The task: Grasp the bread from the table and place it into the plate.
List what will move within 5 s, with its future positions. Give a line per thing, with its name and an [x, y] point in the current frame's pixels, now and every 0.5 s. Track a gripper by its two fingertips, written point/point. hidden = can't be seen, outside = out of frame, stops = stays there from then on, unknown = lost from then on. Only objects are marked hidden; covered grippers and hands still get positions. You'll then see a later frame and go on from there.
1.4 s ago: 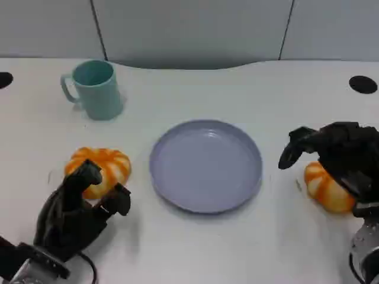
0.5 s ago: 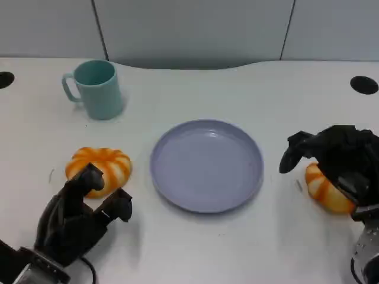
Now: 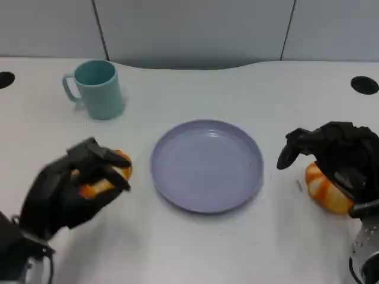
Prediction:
orange striped bread: [98, 172] [98, 172] [98, 172] [98, 172] [98, 172] [98, 172] [98, 170] [98, 169] [99, 160] [91, 109] [135, 96]
left gripper: [127, 187]/[128, 164] [122, 182]/[120, 140] [117, 176]/[112, 117] [113, 171]/[107, 96] [115, 174]/[100, 121] [116, 179]/[96, 134] [114, 178]/[97, 141] [113, 177]/[98, 149] [114, 167]/[99, 140] [107, 120]/[95, 89] [144, 111]/[143, 82]
right gripper: [281, 167]/[290, 138] [278, 163]/[287, 134] [275, 159]/[285, 130] [272, 156]/[282, 127] [271, 158]/[280, 128] [271, 160]/[279, 130] [273, 161]/[281, 130] [275, 161]/[282, 130] [275, 153]/[283, 123] [273, 146]/[282, 120] [272, 143]/[282, 117]

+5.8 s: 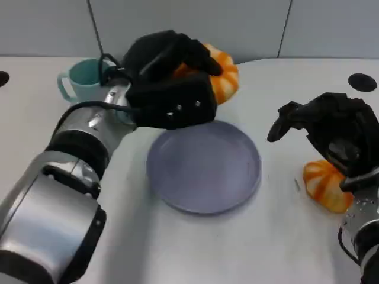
orange striped bread: [205, 75] [208, 77] [205, 95] [197, 125] [189, 154] [187, 160] stops
left gripper: [203, 96]/[220, 71] [206, 98]/[223, 72] [206, 113]/[219, 82] [205, 138]/[211, 96] [203, 164]/[202, 111] [201, 164]/[204, 106] [134, 154]/[139, 80] [91, 106]/[111, 59] [62, 87]/[104, 59] [43, 121]/[100, 92] [41, 167]/[100, 132]
right gripper: [271, 139]/[282, 112] [271, 137]/[283, 111] [272, 137]/[283, 109] [274, 137]/[283, 106] [276, 137]/[284, 104] [275, 135]/[283, 102] [268, 138]/[279, 106] [264, 139]/[275, 108] [264, 140]/[274, 108] [264, 141]/[273, 110] [266, 146]/[273, 114]

